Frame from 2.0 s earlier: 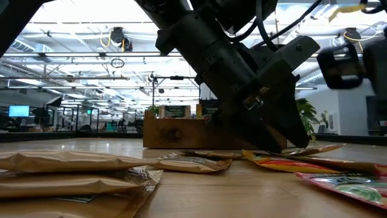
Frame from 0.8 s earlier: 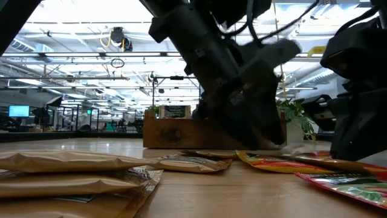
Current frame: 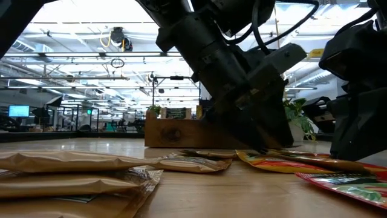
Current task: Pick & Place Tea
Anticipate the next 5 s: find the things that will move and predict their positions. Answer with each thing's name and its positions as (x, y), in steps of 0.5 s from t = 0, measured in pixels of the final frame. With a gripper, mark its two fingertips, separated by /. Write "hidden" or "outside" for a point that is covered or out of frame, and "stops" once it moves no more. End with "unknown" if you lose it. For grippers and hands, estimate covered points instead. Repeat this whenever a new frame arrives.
orange Mango Magic tea packet: (288, 154) (296, 156) (275, 103) (261, 74) (257, 80) (255, 86) (258, 90) (255, 90) (236, 92) (218, 93) (209, 97)
yellow and red tea packet: (284, 163) (284, 163) (275, 164) (270, 164) stops
robot's left gripper: (266, 155)/(289, 149) (279, 155)/(280, 155) (263, 73)/(263, 73) (243, 41)/(244, 41) (243, 37)/(243, 37) (246, 58)/(246, 58) (247, 59)/(247, 59) (247, 62)/(247, 62) (217, 38)/(222, 32) (164, 3)/outside outside
robot's right gripper: (362, 198)/(362, 198) (361, 196)/(361, 196) (382, 145)/(382, 145) (337, 12)/(321, 21) (278, 25)/(257, 42) (277, 42)/(257, 55) (270, 54)/(257, 62) (261, 65)/(260, 65) (246, 73)/(246, 73) (213, 78)/(213, 78) (217, 89)/(217, 89)

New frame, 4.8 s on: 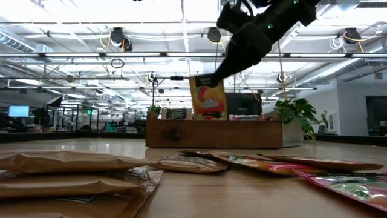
orange Mango Magic tea packet: (207, 94) (211, 101) (215, 108) (218, 113) (220, 117) (221, 120) (222, 122) stops
robot's left gripper: outside (156, 2)/outside (166, 11)/(165, 5) (164, 8)/(162, 2) (176, 20)/(177, 15) (174, 21)/(174, 18) (172, 23)/(172, 19) (171, 25)/(171, 22) (170, 26)/(170, 22) (170, 27)/(170, 24) (179, 35)/(180, 33)
robot's right gripper: (212, 80)/(212, 80) (216, 95)/(216, 95) (213, 89)/(213, 89) (224, 103)/(224, 103) (223, 104)/(224, 104) (224, 99)/(224, 98) (237, 90)/(237, 90) (237, 110)/(237, 110) (230, 105)/(230, 105) (238, 104)/(238, 104) (236, 109)/(236, 109)

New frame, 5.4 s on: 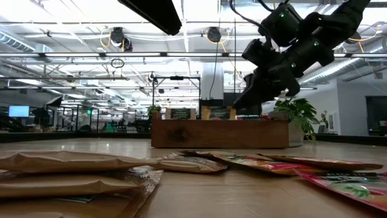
orange Mango Magic tea packet: (219, 124) (218, 124) (218, 125) (216, 126) (216, 127) (216, 129) (216, 130) (216, 131) (216, 131) (216, 131) hidden
tan tea packet: (70, 161) (70, 161) (70, 161) (70, 161) (70, 161) (70, 161) (70, 161) (70, 161) (70, 161) (83, 164) (117, 171)
robot's left gripper: (179, 35)/(180, 33) (177, 34)/(178, 31) (179, 35)/(180, 33) (173, 37)/(174, 35) (174, 37)/(175, 35) (172, 36)/(172, 34) (157, 28)/(156, 22) (69, 76)/(63, 74) outside (53, 169)/(43, 170) (59, 160)/(48, 159)
robot's right gripper: (232, 107)/(232, 107) (230, 99)/(230, 99) (225, 119)/(225, 119) (218, 107)/(218, 107) (210, 113)/(210, 113) (200, 116)/(200, 116) (205, 93)/(205, 93) (235, 63)/(235, 63) (120, 62)/(120, 63) (107, 140)/(106, 139) (138, 191)/(137, 189)

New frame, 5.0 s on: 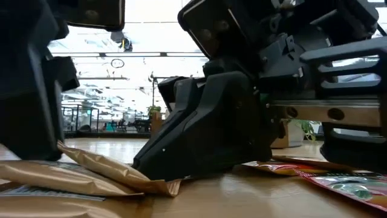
tan tea packet: (117, 171) (119, 170) (144, 167) (151, 163) (159, 131) (167, 98) (171, 61) (168, 18) (185, 3) (207, 7) (213, 8)
tan tea packet: (62, 179) (64, 174) (82, 172) (82, 167) (87, 170) (93, 174) (97, 176) stops
tan tea packet: (65, 204) (68, 201) (82, 194) (85, 193) (91, 196) (98, 199) (102, 200) stops
robot's left gripper: (59, 160)/(48, 159) (89, 134)/(72, 137) (109, 114)/(56, 138) (134, 155)/(99, 185) (139, 156)/(117, 177) (136, 139)/(132, 144) outside outside outside (185, 2)/(185, 3) (189, 6)/(188, 9)
robot's right gripper: (138, 191)/(137, 189) (140, 192)/(139, 191) (157, 179)/(157, 179) (163, 175)/(163, 175) (160, 169)/(160, 169) (157, 145)/(155, 146) outside outside/(205, 24) outside/(215, 10) outside/(216, 21) (219, 4)/(216, 12)

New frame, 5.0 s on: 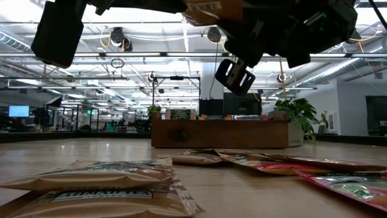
tan tea packet: (213, 8) (204, 13) (197, 47) (189, 86) (182, 106) (181, 108) (182, 111) (181, 120) (181, 124) stops
robot's left gripper: (189, 6)/(188, 9) outside (79, 5)/(77, 9) (84, 46)/(83, 48) (83, 49)/(81, 51) (85, 50)/(82, 53) (93, 66)/(90, 70) (91, 68)/(88, 72) (85, 76)/(81, 80) (118, 88)/(114, 92) (282, 37)/(285, 35)
robot's right gripper: (219, 4)/(216, 12) (220, 15)/(220, 15) (206, 45)/(206, 45) (193, 79)/(193, 79) (187, 108)/(187, 108) (189, 110)/(189, 110) (183, 106)/(183, 106) (181, 105)/(181, 103) (199, 68)/(195, 71) (317, 63)/(314, 63) outside

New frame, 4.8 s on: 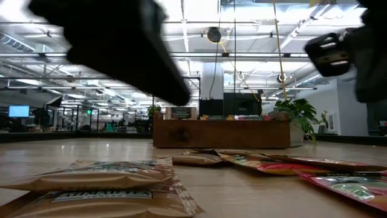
crimson tea packet: hidden hidden hidden hidden hidden hidden (357, 160) (351, 142) (352, 152) (354, 159) (349, 159)
robot's left gripper: (201, 97)/(200, 99) (310, 37)/(314, 32) (323, 58)/(329, 53) outside (310, 25)/(314, 20) (325, 98)/(330, 96) (315, 104)/(328, 99) (309, 116)/(331, 107) (304, 128)/(326, 122) (297, 136)/(318, 131) (285, 144)/(306, 139)
robot's right gripper: (370, 95)/(370, 95) outside outside outside outside outside outside outside outside (386, 157)/(386, 157) outside

